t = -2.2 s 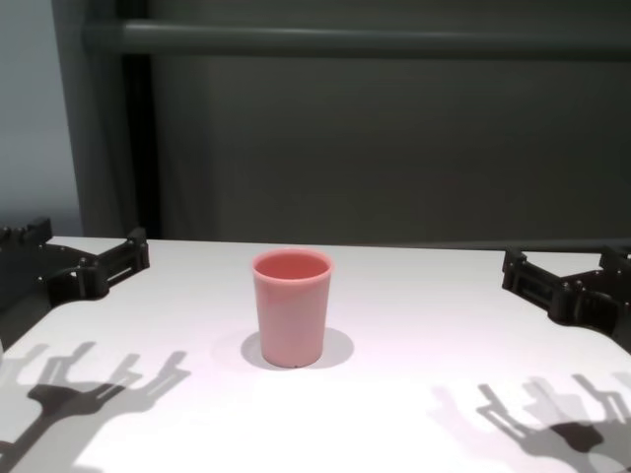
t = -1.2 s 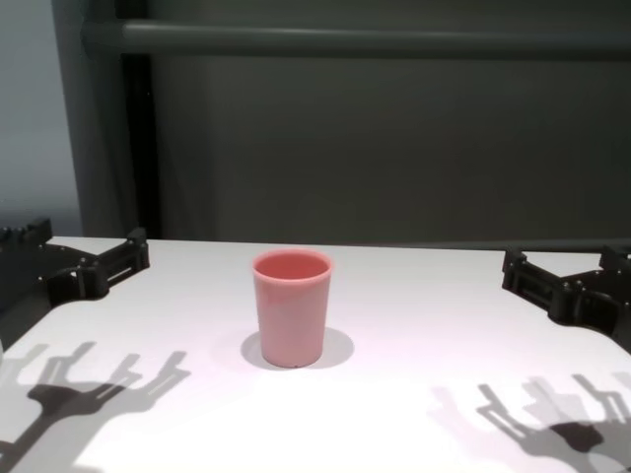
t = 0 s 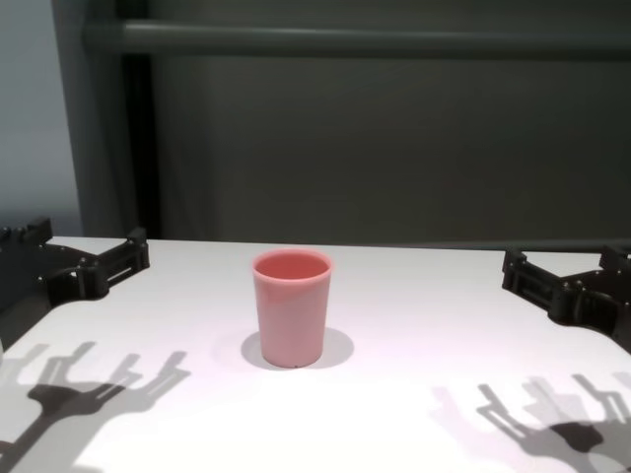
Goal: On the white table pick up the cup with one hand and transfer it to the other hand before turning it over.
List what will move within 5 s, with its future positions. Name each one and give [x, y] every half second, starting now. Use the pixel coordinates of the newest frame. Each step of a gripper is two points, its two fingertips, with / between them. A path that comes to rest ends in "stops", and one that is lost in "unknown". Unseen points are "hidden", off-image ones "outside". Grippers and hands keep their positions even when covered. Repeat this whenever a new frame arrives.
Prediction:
robot's left gripper: [50, 221]/[137, 230] [50, 221]/[137, 230] [50, 221]/[137, 230] [50, 221]/[137, 230] [48, 207]/[135, 218] [51, 145]/[137, 168] [89, 75]/[167, 119] [155, 51]/[213, 120] [207, 59]/[241, 144] [245, 107]/[254, 198] [265, 171]/[248, 259]

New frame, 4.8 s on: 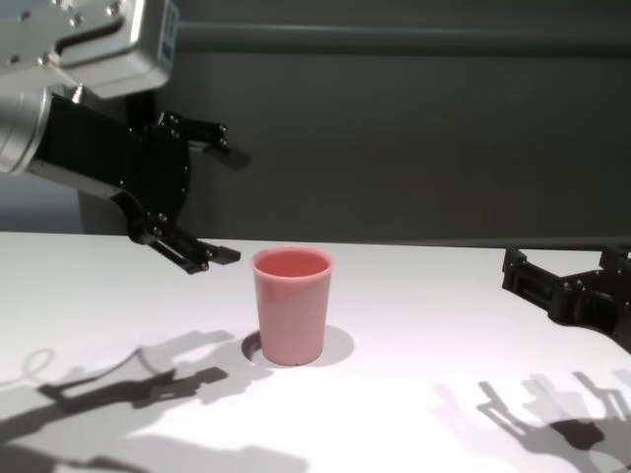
pink plastic cup: [292, 307] [292, 307] [292, 307] [292, 307] [292, 307] [292, 307] [293, 308] [294, 309] [295, 309] [312, 262] [319, 189]
robot's left gripper: [259, 149]/[252, 239] [275, 194]/[247, 279] [300, 222]/[256, 303] [311, 242]/[258, 316] [314, 261]/[256, 330] [317, 284]/[256, 348] [317, 302]/[265, 356] [308, 320]/[278, 352] [302, 328]/[291, 340] [318, 296]/[315, 301] [333, 213]/[332, 218]

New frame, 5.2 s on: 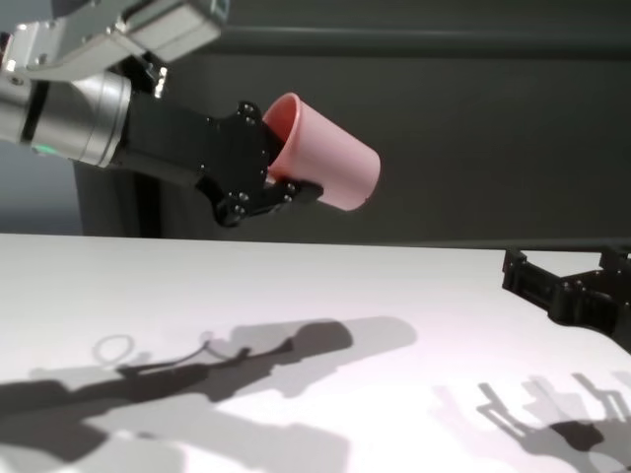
pink plastic cup: [319, 153] [328, 83] [342, 50] [358, 49] [363, 49] [355, 36] stops
robot's left gripper: [335, 176]/[335, 182] [347, 101]/[349, 106] [365, 62]/[367, 65] [379, 58]/[381, 60] [382, 54]/[385, 57] [374, 37]/[377, 40] stops
robot's right gripper: [517, 257]/[609, 254] [517, 257]/[609, 254] [517, 257]/[609, 254] [517, 257]/[609, 254] [517, 257]/[609, 254] [517, 257]/[609, 254] [492, 250]/[578, 254] [433, 226]/[498, 251] [418, 191]/[465, 230] [425, 135]/[454, 188] [416, 96]/[436, 160]

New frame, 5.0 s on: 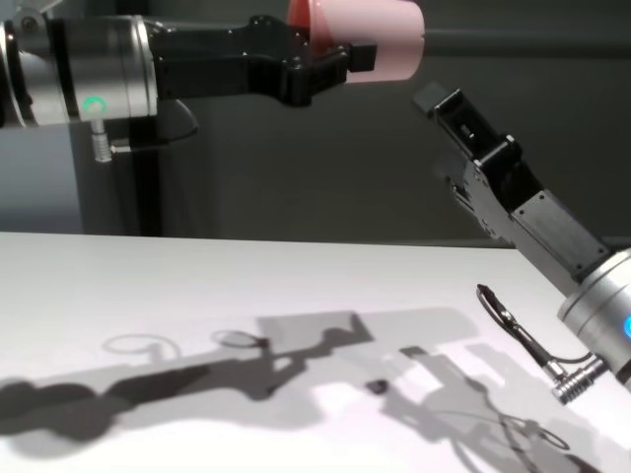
robot's right gripper: [416, 96]/[436, 160] [405, 80]/[425, 149] [413, 65]/[429, 140] [428, 39]/[432, 123] [435, 23]/[432, 110] [429, 7]/[421, 97] [414, 6]/[401, 95] [402, 11]/[388, 98] [395, 5]/[381, 91] outside/[373, 80] outside/[372, 74]

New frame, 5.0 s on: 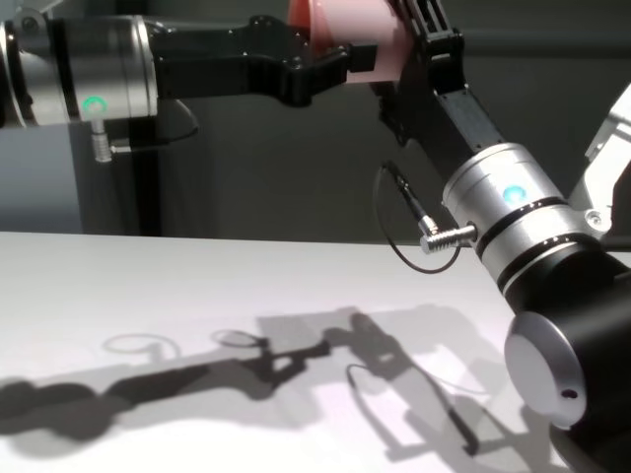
robot's left gripper: [375, 39]/[377, 42] [375, 39]/[377, 42] [375, 39]/[377, 42] [375, 40]/[377, 42] [375, 41]/[377, 43] [375, 42]/[378, 45] [375, 38]/[386, 48] [370, 31]/[397, 54] [353, 27]/[391, 63] [324, 37]/[363, 77] [275, 56]/[317, 96]
robot's right gripper: outside/[372, 74] outside/[374, 69] outside/[375, 62] stops

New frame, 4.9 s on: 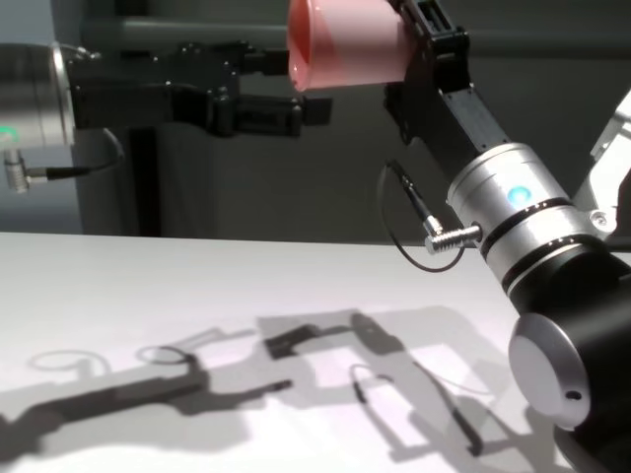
pink plastic cup: [353, 38] [353, 38] [353, 38] [353, 38] [353, 38] [353, 38] [353, 38] [353, 38] [351, 43] [353, 26] [343, 39]
robot's left gripper: [287, 53]/[328, 93] [212, 62]/[264, 96] [120, 63]/[191, 84] [75, 111]/[155, 120] [71, 159]/[153, 161] [86, 187]/[169, 193] [90, 212]/[173, 222] [89, 221]/[172, 230] stops
robot's right gripper: outside/[376, 61] outside/[376, 61] outside/[376, 61] outside/[376, 61] outside/[376, 61] outside/[376, 61] outside/[376, 61] outside/[376, 61] outside/[381, 54] outside/[391, 28] outside/[386, 21]

